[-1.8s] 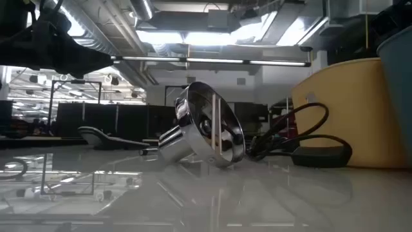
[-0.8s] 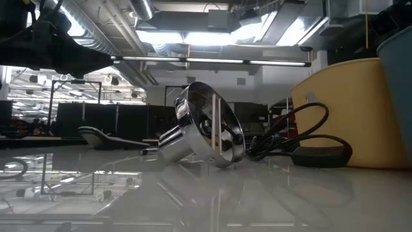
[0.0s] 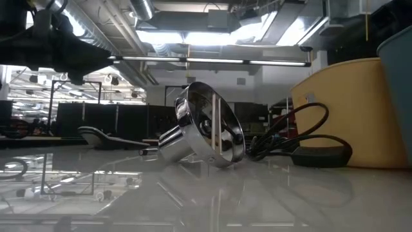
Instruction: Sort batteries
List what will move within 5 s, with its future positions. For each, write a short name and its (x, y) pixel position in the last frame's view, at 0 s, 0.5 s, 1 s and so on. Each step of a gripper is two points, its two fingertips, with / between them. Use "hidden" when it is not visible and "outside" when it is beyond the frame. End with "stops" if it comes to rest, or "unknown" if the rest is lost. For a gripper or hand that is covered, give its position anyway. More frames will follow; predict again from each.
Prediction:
yellow plastic bin: (354, 114) (354, 114) (354, 114) (354, 114) (353, 112) (352, 109) (350, 106) stops
robot's left gripper: (113, 62)/(110, 56) (114, 27)/(110, 17) (153, 22)/(152, 13) (169, 76)/(169, 69) (146, 121)/(148, 115) (142, 132)/(145, 127) stops
robot's right gripper: (344, 52)/(334, 59) (337, 9)/(330, 18) (307, 15)/(305, 22) (275, 54)/(274, 54) (259, 107)/(259, 106) (248, 138)/(247, 136) (248, 148)/(247, 146) (253, 151)/(252, 148) (252, 150)/(252, 149) (253, 151)/(253, 150) (242, 135)/(242, 134)

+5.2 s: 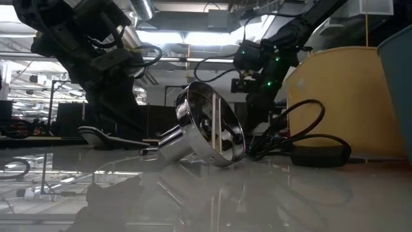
black cylindrical battery: (149, 151) (149, 151) (149, 151) (149, 151) (149, 151) (149, 151) (150, 151) (153, 151) (153, 151) (161, 134) (174, 110)
yellow plastic bin: (350, 104) (346, 103) (346, 103) (344, 105) (343, 106) stops
robot's left gripper: (142, 132)/(145, 127) (142, 132)/(145, 128) (142, 132)/(145, 128) (142, 132)/(145, 128) (142, 132)/(145, 128) (140, 138)/(144, 134) (151, 156)/(157, 154) (151, 156)/(154, 156) (149, 156)/(149, 156) (152, 140)/(153, 140) (211, 71)/(212, 70)
robot's right gripper: (244, 137)/(244, 136) (248, 153)/(248, 152) (249, 153)/(249, 153) (240, 136)/(240, 136) (238, 124)/(238, 124) (235, 117)/(235, 117) (229, 82)/(229, 82) (242, 74)/(242, 74) (257, 67)/(257, 67) (259, 64)/(259, 64) (266, 66)/(266, 66)

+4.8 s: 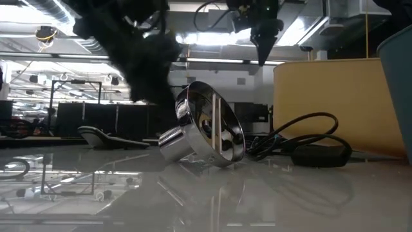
yellow plastic bin: (341, 108) (341, 107) (340, 110) (342, 112) (344, 113) (344, 113) (344, 114) (344, 117) (344, 120) stops
robot's left gripper: (182, 110)/(182, 109) (239, 26)/(240, 23) outside outside outside outside (270, 7)/outside (156, 93)/(156, 95) (141, 114)/(141, 119) (140, 114)/(140, 120) (116, 91)/(114, 97)
robot's right gripper: (264, 65)/(264, 65) (271, 70)/(271, 70) (272, 72)/(272, 72) (269, 72)/(269, 72) (269, 72)/(269, 72) (265, 72)/(265, 72) (236, 62)/(236, 62) (248, 92)/(248, 92) (252, 89)/(252, 88) (236, 93)/(236, 93) (232, 88)/(230, 92)

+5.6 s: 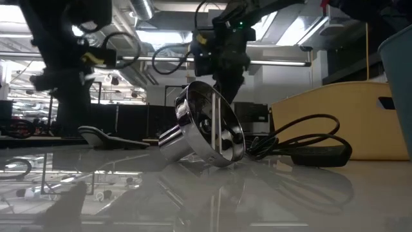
robot's left gripper: (92, 119)/(90, 123) (93, 132)/(90, 137) (105, 129)/(103, 134) (105, 130)/(103, 134) (105, 130)/(103, 134) (105, 130)/(103, 134) (105, 130)/(103, 134) (105, 130)/(103, 134) (105, 130)/(103, 134) (105, 130)/(103, 134) (112, 128)/(110, 131)
robot's right gripper: (222, 112)/(220, 116) (227, 139)/(225, 139) (232, 155)/(231, 153) (231, 155)/(230, 155) (221, 146)/(220, 144) (220, 146)/(215, 143) (218, 150)/(211, 147) (228, 156)/(221, 153) (226, 155)/(225, 155) (222, 148)/(222, 148) (225, 116)/(225, 116)

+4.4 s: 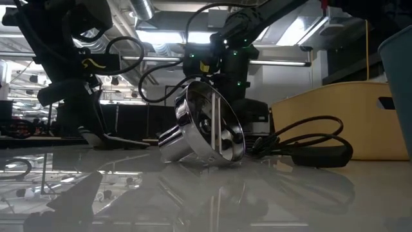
robot's left gripper: (105, 130)/(103, 134) (109, 129)/(107, 133) (116, 126)/(114, 130) (125, 121)/(123, 125) (158, 99)/(161, 96) (166, 121)/(172, 119) (164, 152)/(170, 153) (166, 152)/(173, 153) (168, 151)/(173, 151) (171, 152)/(171, 152) (171, 154)/(171, 154)
robot's right gripper: (225, 153)/(224, 153) (220, 123)/(220, 123) (241, 89)/(241, 89) (252, 66)/(252, 66) (320, 79)/(320, 79) (331, 106)/(329, 106) (333, 110)/(325, 108) (330, 111)/(323, 108) stops

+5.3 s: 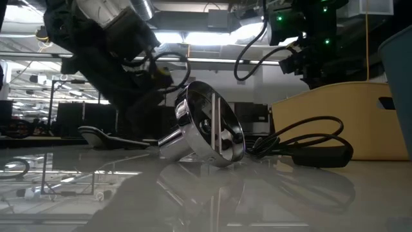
robot's left gripper: (174, 145)/(176, 146) (180, 139)/(184, 140) (180, 154)/(183, 157) (180, 158)/(181, 158) (188, 148)/(189, 148) (207, 86)/(208, 84) (282, 18)/(285, 12) outside outside outside (210, 39)/(210, 30)
robot's right gripper: (329, 111)/(322, 108) (327, 111)/(320, 109) (327, 111)/(320, 109) (327, 111)/(320, 109) (330, 111)/(322, 109) (331, 110)/(323, 108) (307, 78)/(301, 76) (288, 31)/(284, 32) (285, 25)/(282, 30) (270, 22)/(267, 27) (233, 63)/(233, 67)

